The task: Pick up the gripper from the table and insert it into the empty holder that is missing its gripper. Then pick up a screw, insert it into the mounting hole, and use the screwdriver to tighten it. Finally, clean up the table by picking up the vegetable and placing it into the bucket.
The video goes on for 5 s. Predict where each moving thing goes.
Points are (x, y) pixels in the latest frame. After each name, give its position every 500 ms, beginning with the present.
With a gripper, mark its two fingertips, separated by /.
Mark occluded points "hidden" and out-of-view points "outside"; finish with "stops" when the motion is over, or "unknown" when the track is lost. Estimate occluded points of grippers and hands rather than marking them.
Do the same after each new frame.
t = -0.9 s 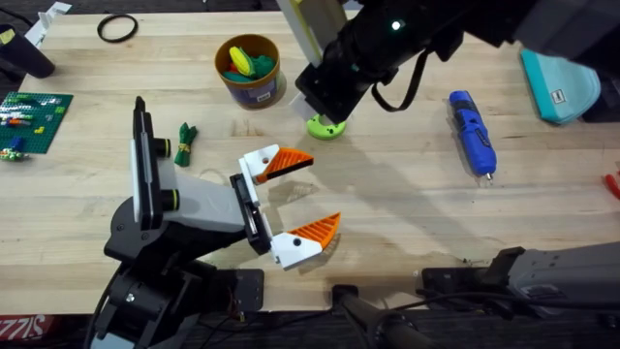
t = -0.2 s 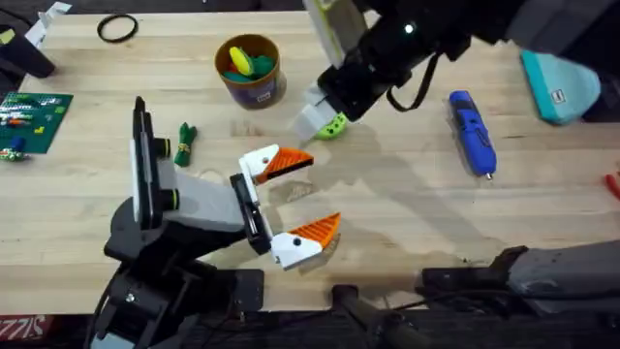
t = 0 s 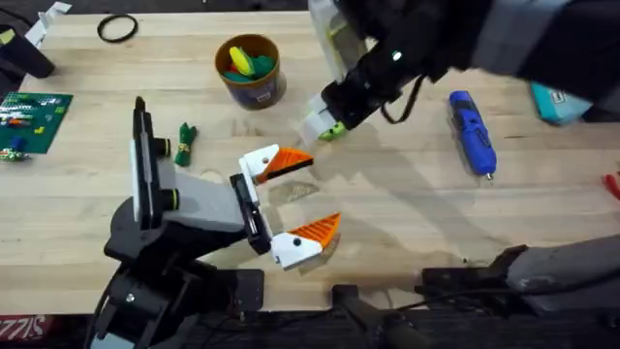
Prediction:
robot's right gripper: (309, 131)/(345, 105) (313, 136)/(328, 126) (320, 133)/(335, 122) (321, 132)/(336, 122) (324, 131)/(339, 121) (324, 136)/(339, 125) (331, 129)/(331, 129) (334, 108)/(334, 108) (336, 98)/(336, 98) (288, 108)/(288, 108) (261, 132)/(261, 132)

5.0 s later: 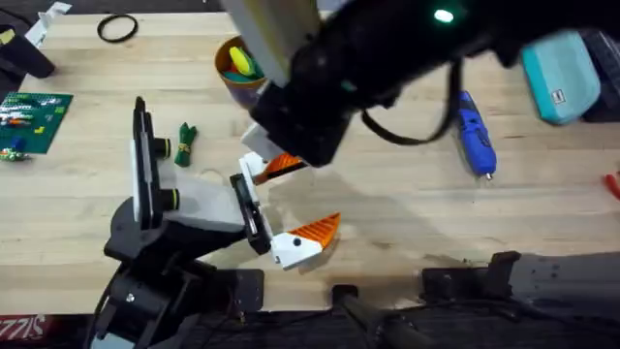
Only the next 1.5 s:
robot's right gripper: (261, 132)/(261, 132) (254, 139)/(254, 139) (262, 150)/(262, 150) (262, 156)/(262, 156)

